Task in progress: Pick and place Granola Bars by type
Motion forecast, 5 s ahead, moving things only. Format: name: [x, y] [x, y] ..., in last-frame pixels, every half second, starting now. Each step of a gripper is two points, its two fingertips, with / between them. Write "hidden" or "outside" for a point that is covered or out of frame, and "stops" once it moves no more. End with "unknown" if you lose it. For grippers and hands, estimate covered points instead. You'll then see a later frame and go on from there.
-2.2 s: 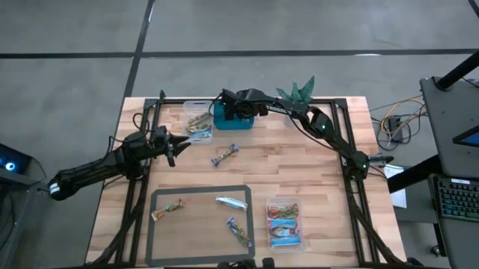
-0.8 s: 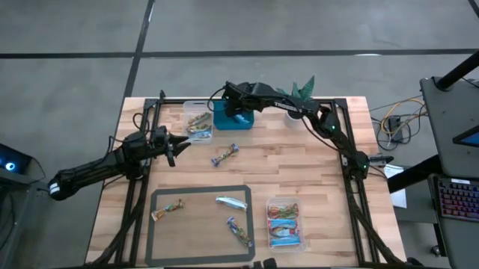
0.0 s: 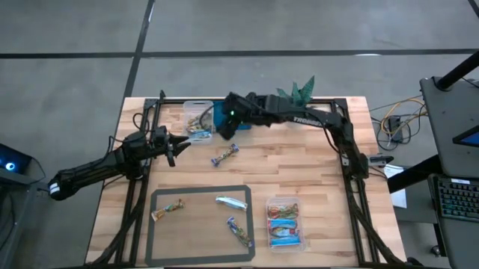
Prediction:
robot's right gripper: [227, 119]/[233, 112] [215, 173]/[216, 162] [237, 225]/[233, 214] [264, 220]/[261, 209] [287, 193]/[285, 183] [305, 192]/[302, 182] [311, 193]/[306, 185] [310, 185]/[306, 176] [305, 177]/[303, 168] stops

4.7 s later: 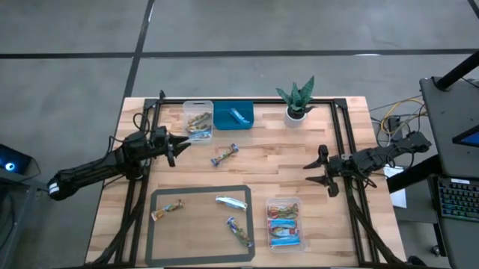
robot's left gripper: [189, 140]/[191, 145] [189, 140]/[191, 144] [187, 136]/[190, 139] [185, 130]/[187, 135] [181, 123]/[187, 133] [185, 116]/[193, 126] [201, 119]/[210, 129] [211, 129]/[220, 141] [217, 139]/[225, 151] [221, 148]/[227, 160] [222, 153]/[227, 165]

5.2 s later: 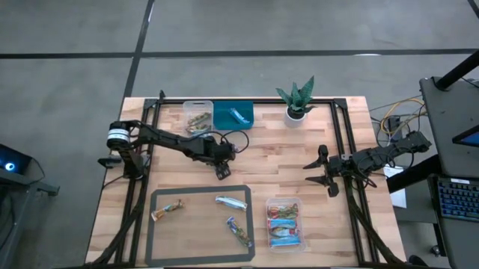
granola bar with purple ends: [225, 155] [223, 152] [220, 148] [214, 140] [205, 128] [220, 111] [229, 102] hidden hidden hidden hidden
robot's left gripper: [220, 155]/[224, 164] [221, 157]/[223, 161] [220, 152]/[220, 152] [206, 146]/[206, 146] [200, 134]/[200, 134] [216, 116]/[216, 116] [229, 104]/[229, 104] [229, 109]/[229, 109] [228, 113]/[228, 113] [231, 117]/[231, 117] [231, 115]/[235, 116]

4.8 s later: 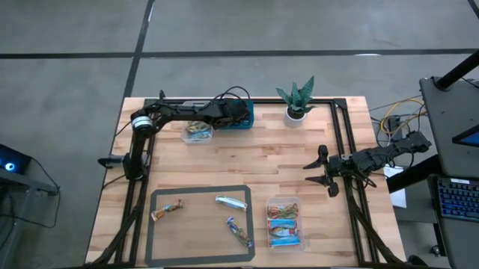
light blue granola bar: [232, 203] [232, 203] [232, 203] [232, 203] [232, 203] [232, 203] [232, 203] [232, 203] [232, 203] [232, 202] [235, 193]
robot's left gripper: [232, 115]/[234, 116] [231, 113]/[237, 114] [238, 111]/[244, 115] [230, 121]/[233, 132] [225, 158]/[222, 172] [225, 177]/[221, 191] [227, 193]/[222, 206] [229, 196]/[225, 209] [231, 198]/[227, 209] [230, 201]/[229, 202] [236, 194]/[236, 194]

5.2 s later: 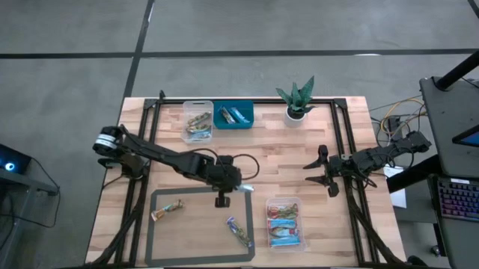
light blue granola bar: [237, 188] [242, 158] [229, 135] [215, 122] [205, 120] [198, 122] stops
robot's left gripper: [237, 187]/[237, 187] [240, 158]/[240, 158] [226, 135]/[226, 135] [213, 119]/[213, 119] [201, 120]/[201, 120] [197, 119]/[197, 119] [195, 122]/[195, 122] [197, 117]/[197, 119] [194, 114]/[195, 119] [191, 109]/[194, 114] [188, 125]/[193, 130]

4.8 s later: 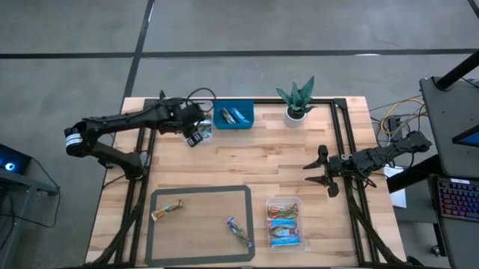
granola bar with orange ends: [168, 209] [168, 209] [168, 209] [168, 209] [168, 209] [168, 209] [168, 209] [169, 208] [176, 200] [197, 171] [219, 143]
robot's left gripper: [188, 121]/[191, 125] [187, 131]/[195, 140] [184, 156]/[190, 166] [176, 180]/[180, 191] [170, 193]/[173, 205] [170, 199]/[173, 210] [171, 202]/[174, 213] [172, 204]/[173, 208] [180, 198]/[180, 199] [201, 173]/[201, 173] [228, 142]/[228, 142]

